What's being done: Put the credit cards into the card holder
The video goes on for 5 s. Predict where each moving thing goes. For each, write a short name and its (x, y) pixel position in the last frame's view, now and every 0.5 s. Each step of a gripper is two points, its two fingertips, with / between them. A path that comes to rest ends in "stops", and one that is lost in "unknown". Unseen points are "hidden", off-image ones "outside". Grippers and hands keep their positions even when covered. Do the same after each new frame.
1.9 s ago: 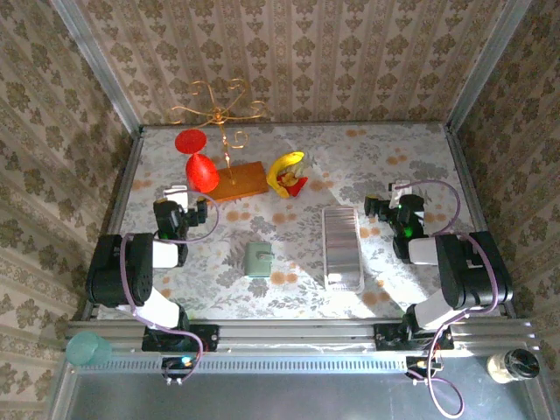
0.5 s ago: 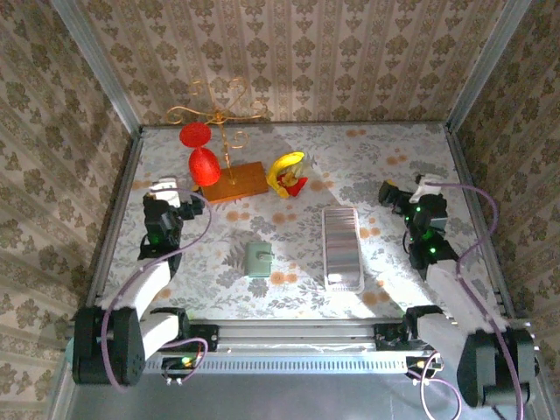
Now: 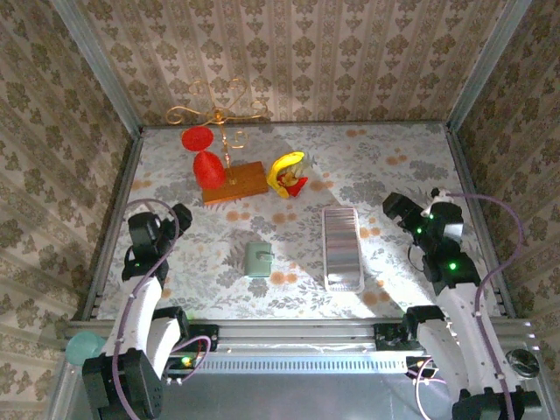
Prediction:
green card holder: (258, 260) (258, 260) (258, 260) (258, 260) (258, 260) (260, 258) (263, 255) (266, 249) stops
robot's left gripper: (158, 227)/(180, 208) (200, 242)/(223, 232) (230, 259)/(246, 255) (237, 263)/(251, 259) (241, 267)/(254, 264) (248, 267)/(259, 264) (257, 261)/(258, 260) (259, 253)/(260, 253) stops
robot's right gripper: (391, 197)/(413, 212) (312, 233)/(321, 233) (269, 260)/(269, 260) (268, 253)/(268, 253) (270, 255)/(270, 255) (270, 255)/(270, 255) (273, 254)/(273, 254) (270, 241)/(282, 240) (263, 243)/(276, 242) (271, 248)/(283, 247) (276, 248)/(281, 248)

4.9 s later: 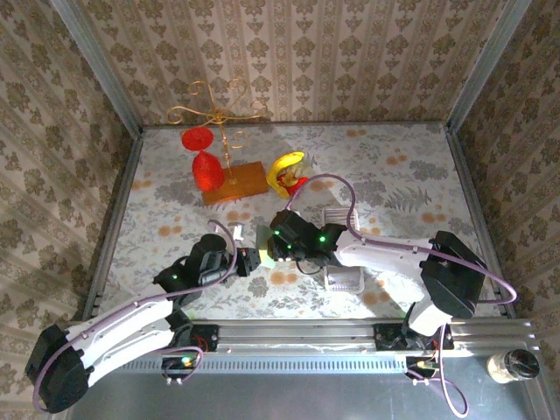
green card holder: (267, 247) (268, 245) (270, 244) (272, 249) (277, 256) (280, 259) stops
robot's left gripper: (261, 252)/(261, 252) (260, 251)/(261, 251) (262, 249)/(263, 249) (264, 252)/(264, 252) (266, 265)/(280, 264) (258, 262)/(278, 260) (258, 255)/(274, 253) (258, 259)/(259, 259) (257, 260)/(257, 260) (252, 259)/(262, 256) (253, 259)/(254, 259)
robot's right gripper: (274, 247)/(280, 247) (292, 250)/(300, 251) (285, 246)/(296, 246) (289, 246)/(289, 246) (295, 258)/(295, 258) (293, 251)/(293, 251) (293, 252)/(293, 252) (301, 257)/(301, 257) (306, 248)/(319, 247) (287, 263)/(298, 261) (284, 268)/(295, 265)

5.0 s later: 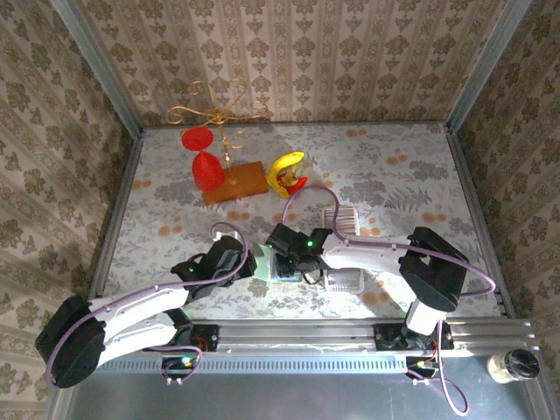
robot's left gripper: (253, 259)/(254, 259) (252, 264)/(252, 264) (256, 265)/(256, 265) (257, 266)/(257, 266) (254, 266)/(258, 265) (242, 265)/(245, 264) (238, 258)/(241, 257) (245, 252)/(248, 251) (249, 253)/(252, 253) stops
robot's right gripper: (284, 268)/(295, 265) (283, 271)/(295, 268) (274, 270)/(288, 269) (268, 267)/(281, 269) (263, 261)/(275, 265) (263, 261)/(273, 265) (270, 241)/(283, 241) (329, 254)/(341, 227) (352, 282)/(346, 257) (343, 277)/(337, 248) (342, 281)/(334, 251)

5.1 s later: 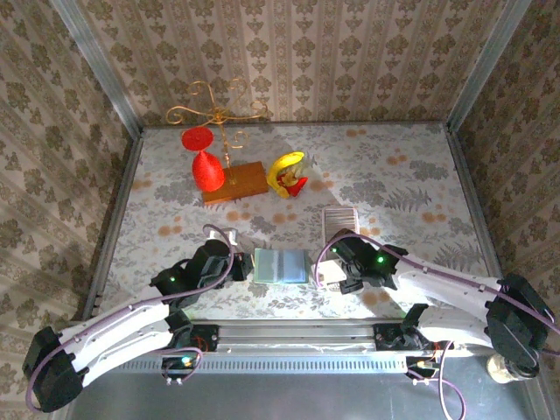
credit card: hidden hidden hidden hidden hidden hidden (343, 246) (332, 250) (315, 257) (297, 263) (287, 264)
robot's left gripper: (250, 258)/(252, 258) (250, 260)/(251, 260) (252, 260)/(252, 260) (253, 259)/(253, 259) (254, 260)/(254, 260) (255, 260)/(255, 260) (255, 260)/(255, 260) (253, 262)/(253, 262) (252, 262)/(252, 262) (259, 264)/(259, 264) (258, 265)/(258, 265)
robot's right gripper: (341, 280)/(333, 250) (342, 278)/(335, 253) (342, 276)/(338, 264) (342, 275)/(339, 267) (342, 274)/(340, 268) (343, 274)/(342, 271) (345, 278)/(345, 278) (341, 273)/(341, 273) (315, 259)/(315, 259) (296, 263)/(296, 263) (290, 263)/(290, 263)

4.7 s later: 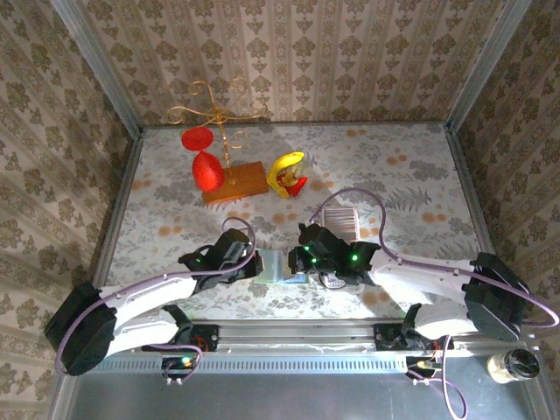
credit card: (290, 266) (286, 263) (282, 261) (282, 261) (283, 263) (283, 263) (282, 264) (281, 264) (280, 265) stops
robot's right gripper: (291, 260)/(291, 260) (288, 262)/(288, 262) (286, 258)/(286, 258) (285, 257)/(285, 257) (288, 261)/(288, 261) (286, 261)/(286, 261) (284, 260)/(284, 260) (284, 263)/(284, 263) (282, 265)/(282, 265) (279, 265)/(286, 267) (278, 267)/(283, 268)

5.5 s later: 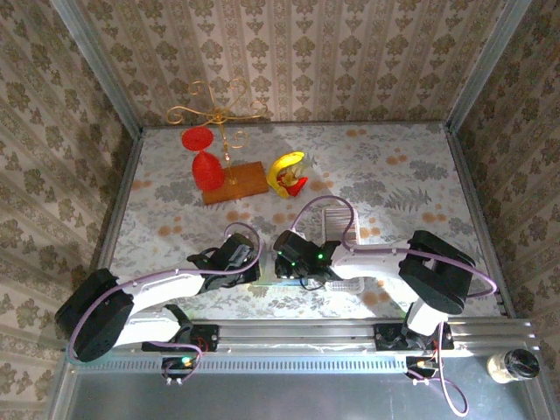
robot's right gripper: (280, 268)/(283, 268) (278, 267)/(282, 267) (280, 269)/(285, 269) (274, 268)/(278, 268) (274, 267)/(280, 267) (274, 269)/(280, 269) (272, 268)/(278, 268) (276, 268)/(287, 268) (290, 276)/(302, 276) (284, 275)/(296, 275) (275, 272)/(287, 272)

